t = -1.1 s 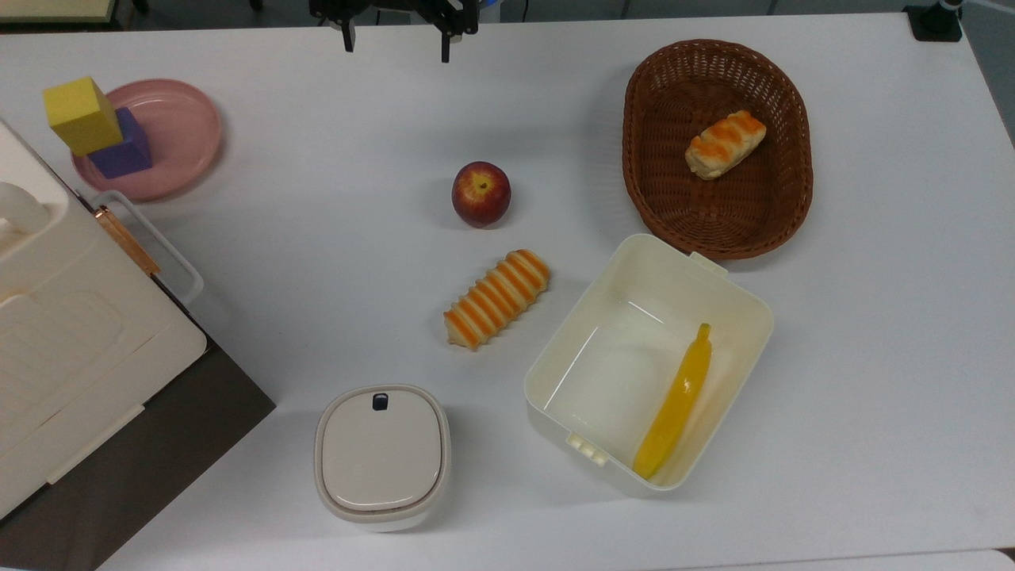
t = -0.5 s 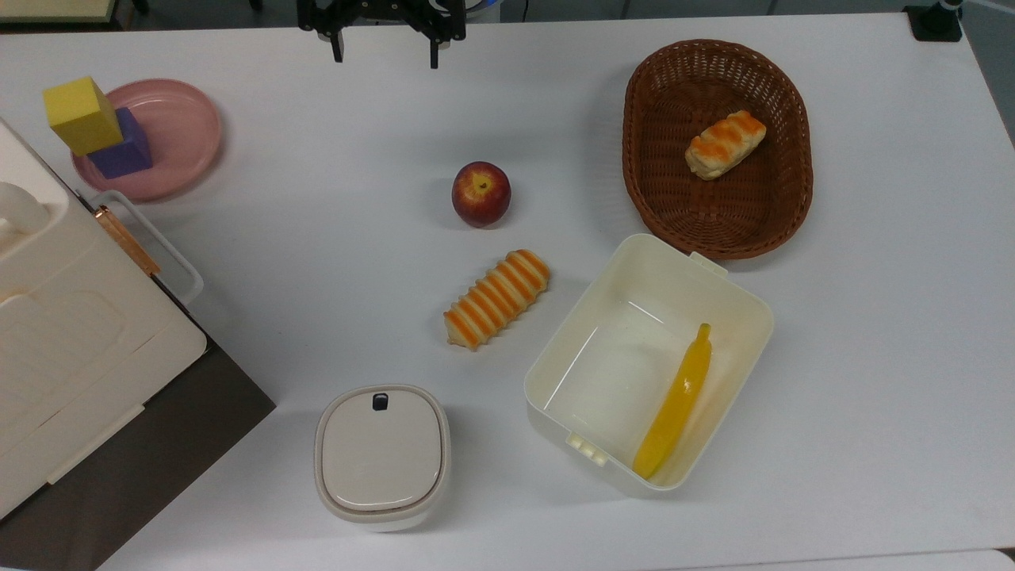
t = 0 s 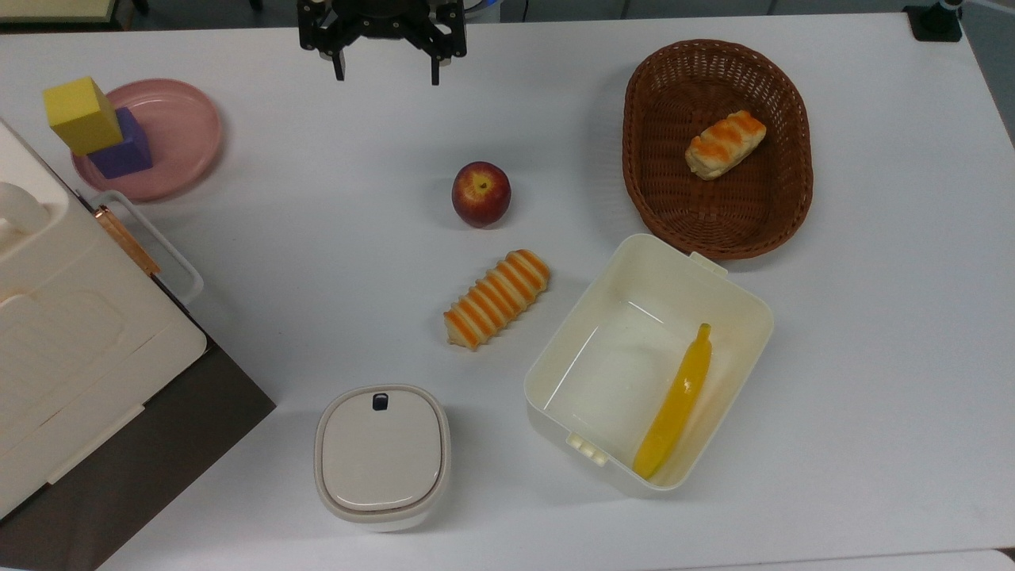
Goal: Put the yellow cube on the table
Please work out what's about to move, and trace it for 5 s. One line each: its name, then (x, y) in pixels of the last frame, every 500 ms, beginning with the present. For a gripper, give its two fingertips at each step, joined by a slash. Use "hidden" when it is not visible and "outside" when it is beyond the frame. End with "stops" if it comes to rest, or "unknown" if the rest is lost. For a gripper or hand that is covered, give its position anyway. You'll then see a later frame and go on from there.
yellow cube: (83, 116) (83, 116) (83, 116) (83, 116) (83, 116) (83, 116) (83, 116) (83, 116) (93, 119) (152, 135) (273, 188)
gripper: (346, 73)/(432, 77) (360, 108)/(444, 115) (381, 130)/(463, 140) (211, 81)/(299, 86) (68, 32)/(151, 27) (29, 61)/(108, 48) (24, 91)/(100, 75) (42, 110)/(105, 96) (56, 113)/(99, 102) (115, 128)/(163, 117) (245, 174)/(298, 168)

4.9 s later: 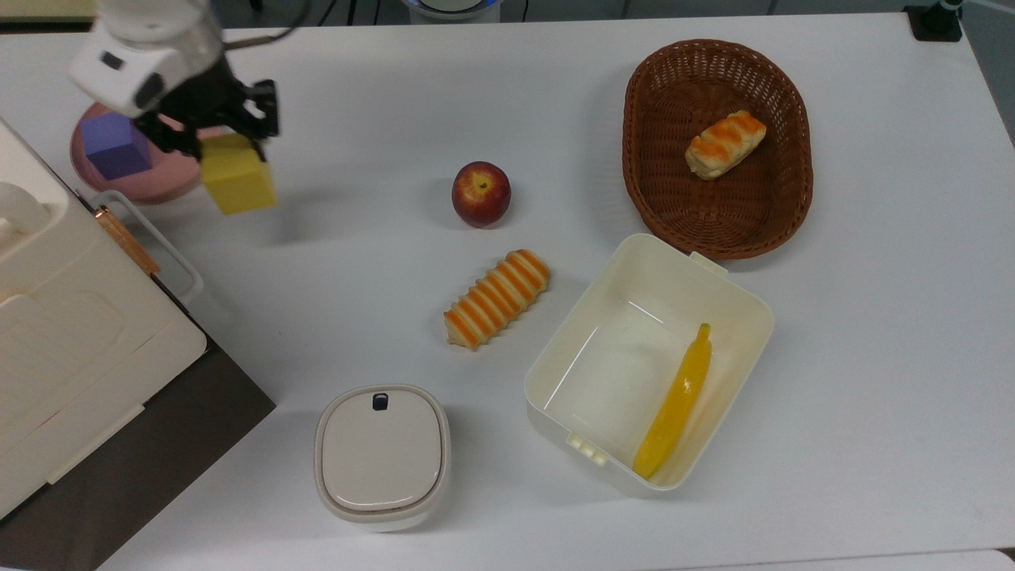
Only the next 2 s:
yellow cube: (238, 173) (359, 224) (398, 272) stops
gripper: (203, 163)/(254, 155) (315, 186)/(377, 180) (319, 189)/(397, 183) (376, 169)/(456, 178) (388, 76)/(472, 87)

